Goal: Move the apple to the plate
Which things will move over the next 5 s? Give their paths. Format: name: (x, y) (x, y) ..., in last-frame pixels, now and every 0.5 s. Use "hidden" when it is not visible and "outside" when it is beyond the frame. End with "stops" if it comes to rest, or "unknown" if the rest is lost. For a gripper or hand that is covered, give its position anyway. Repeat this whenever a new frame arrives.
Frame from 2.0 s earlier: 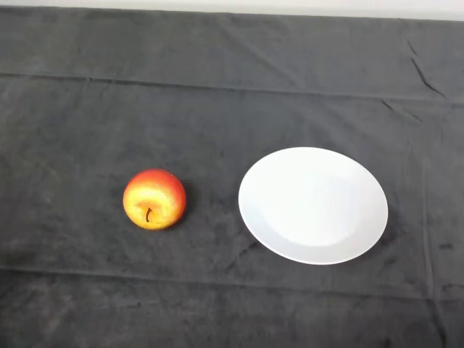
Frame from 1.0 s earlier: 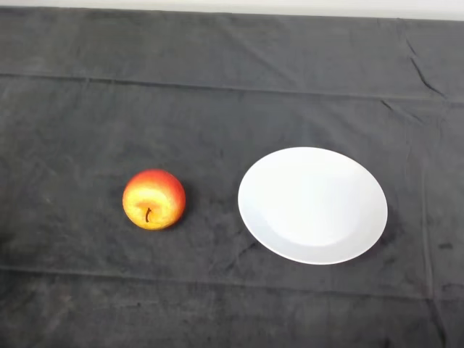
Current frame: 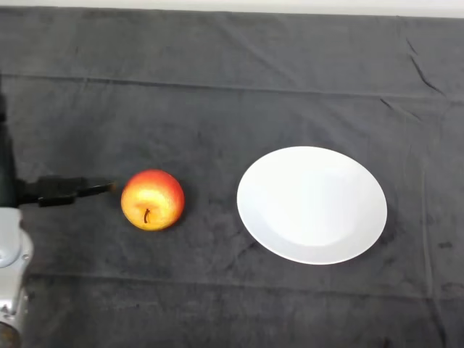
red and yellow apple: (154, 199) (154, 199) (154, 199) (172, 200) (178, 194) (181, 169) (232, 158) (271, 175) (287, 199) (298, 202) (331, 191)
robot's left hand: (61, 130) (132, 150) (166, 195) (196, 198) (203, 202) (208, 179) (259, 169) (297, 190) (311, 216) (312, 202) (304, 182)

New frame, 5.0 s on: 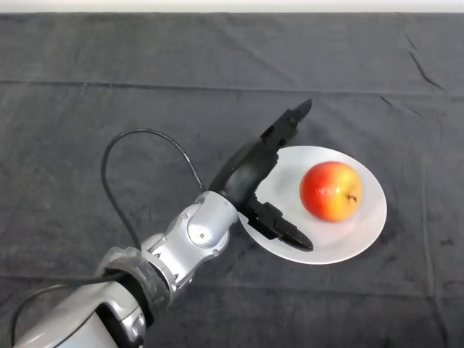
red and yellow apple: (331, 191) (326, 174) (300, 163) (298, 182) (299, 190) (306, 193) (307, 189) (299, 199) (303, 194) (299, 193) (304, 199)
robot's left hand: (304, 182) (248, 132) (166, 85) (79, 97) outside outside outside outside outside outside outside

